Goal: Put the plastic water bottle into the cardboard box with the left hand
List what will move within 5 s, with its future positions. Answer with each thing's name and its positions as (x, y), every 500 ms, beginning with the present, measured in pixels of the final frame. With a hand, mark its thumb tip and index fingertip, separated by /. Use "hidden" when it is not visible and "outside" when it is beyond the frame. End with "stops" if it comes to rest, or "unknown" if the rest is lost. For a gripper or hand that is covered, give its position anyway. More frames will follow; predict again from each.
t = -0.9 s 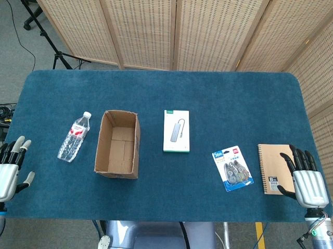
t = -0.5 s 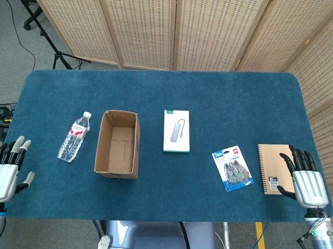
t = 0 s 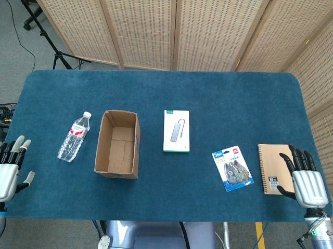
clear plastic water bottle: (74, 138) (74, 138) (74, 138) (74, 138) (74, 138) (74, 138) (74, 138) (74, 138) (74, 137) (73, 134) (71, 126)
left robot hand: (33, 172)/(30, 141) (31, 171)/(26, 139) (35, 167)/(26, 135) (46, 158)/(35, 128) (62, 153)/(52, 123) (70, 151)/(59, 122) (78, 149)/(68, 122) (83, 148)/(73, 124) (78, 148)/(70, 126) (75, 144)/(68, 124) (72, 139)/(66, 116)
right robot hand: (277, 186)/(280, 154) (277, 186)/(279, 154) (277, 186)/(279, 154) (276, 187)/(278, 154) (275, 187)/(276, 155) (274, 188)/(275, 155) stops

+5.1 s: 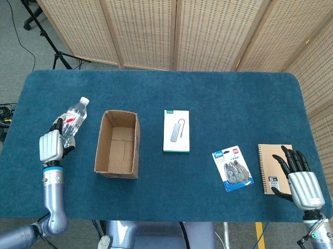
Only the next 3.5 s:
clear plastic water bottle: (71, 125) (67, 120) (95, 120) (111, 122) (125, 126) (129, 134) (122, 137) (119, 135)
left robot hand: (72, 137)/(65, 115) (66, 136)/(59, 110) (93, 137)/(87, 110) (108, 139)/(103, 112) (121, 142)/(118, 116) (128, 148)/(128, 124) (126, 149)/(128, 128) (107, 150)/(109, 129)

